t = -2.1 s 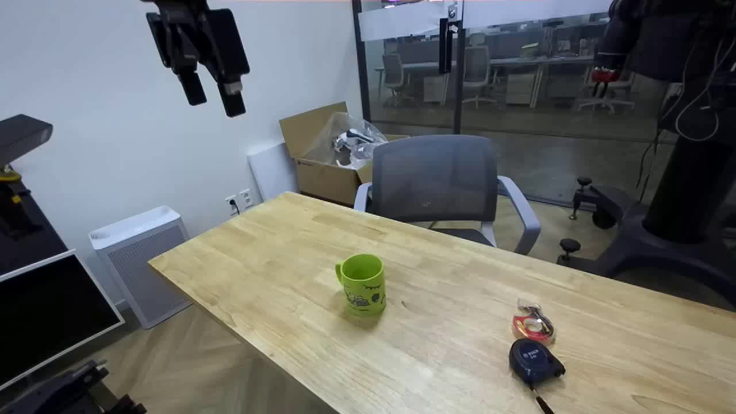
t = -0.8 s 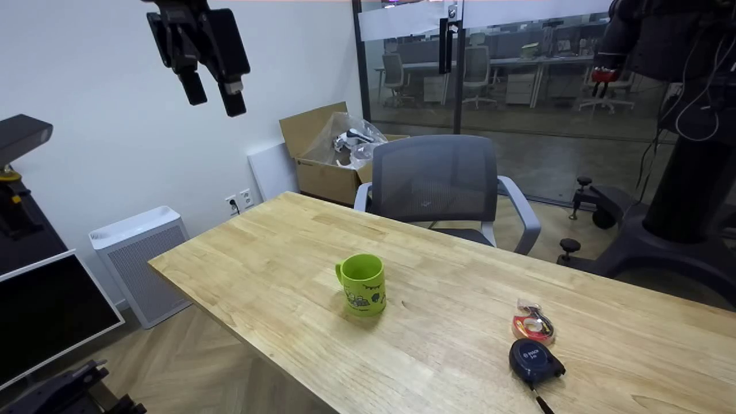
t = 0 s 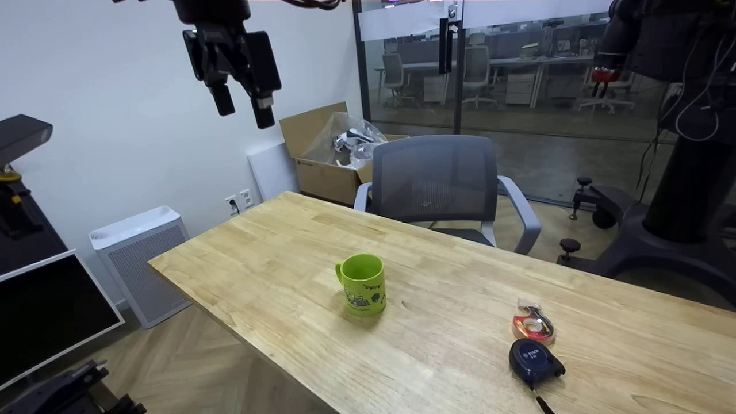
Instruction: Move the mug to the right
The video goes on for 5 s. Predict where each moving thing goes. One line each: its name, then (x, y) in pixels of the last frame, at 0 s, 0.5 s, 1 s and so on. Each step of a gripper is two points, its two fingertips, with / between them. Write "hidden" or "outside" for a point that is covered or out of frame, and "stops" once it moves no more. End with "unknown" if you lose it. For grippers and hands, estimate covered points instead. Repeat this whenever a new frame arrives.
gripper: (266, 124)/(230, 112) (302, 140)/(266, 130) (331, 164)/(295, 155) (345, 185)/(310, 174) (366, 189)/(332, 178) (381, 190)/(346, 178) (380, 200)/(346, 186) (379, 200)/(345, 187) (379, 201)/(345, 188) (378, 224)/(344, 209) (380, 247)/(348, 230)

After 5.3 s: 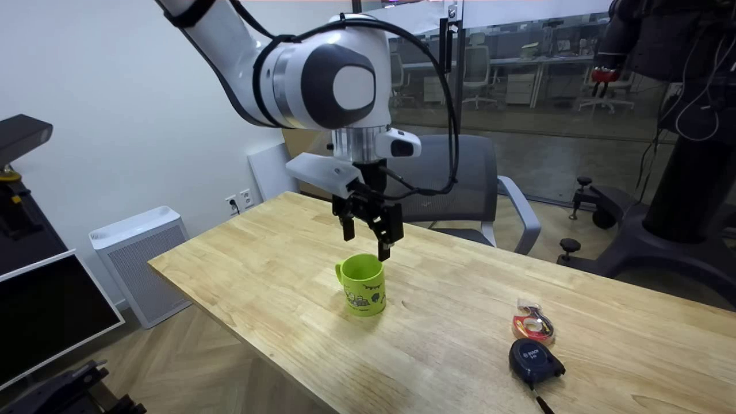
green mug: (362, 285) (362, 285) (362, 285) (362, 285) (362, 285) (366, 284) (373, 286) (377, 286) (378, 272) (374, 251) (377, 250)
gripper: (383, 257)/(351, 239) (390, 273)/(359, 253) (397, 282)/(365, 261) (401, 289)/(371, 267) (405, 294)/(374, 273) (405, 298)/(378, 279) (395, 296)/(383, 287) (391, 292)/(388, 289) (391, 273)/(388, 271) (387, 251)/(384, 249) (389, 249)/(386, 247)

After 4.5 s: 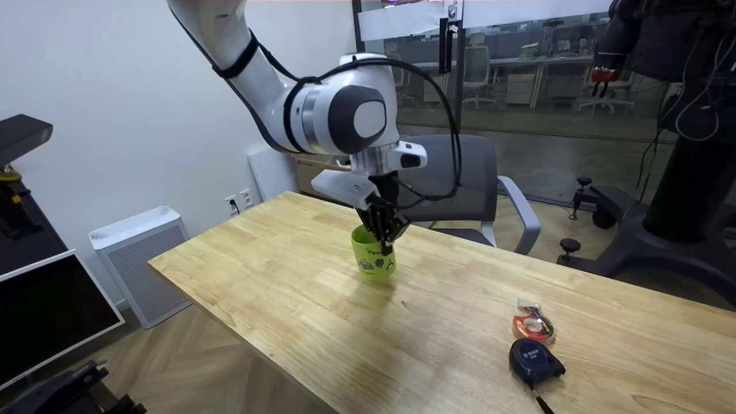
green mug: (374, 252) (376, 249) (395, 259) (419, 271) (437, 284) (444, 297) (446, 310) (448, 322) stops
gripper: (387, 252)/(384, 251) (388, 248)/(385, 247) (410, 260)/(407, 258) (436, 274)/(432, 272) (455, 289)/(451, 286) (461, 311)/(457, 307) (464, 331)/(460, 327) (465, 337)/(461, 333) (465, 338)/(462, 333) (463, 342)/(458, 335) (472, 350)/(450, 321)

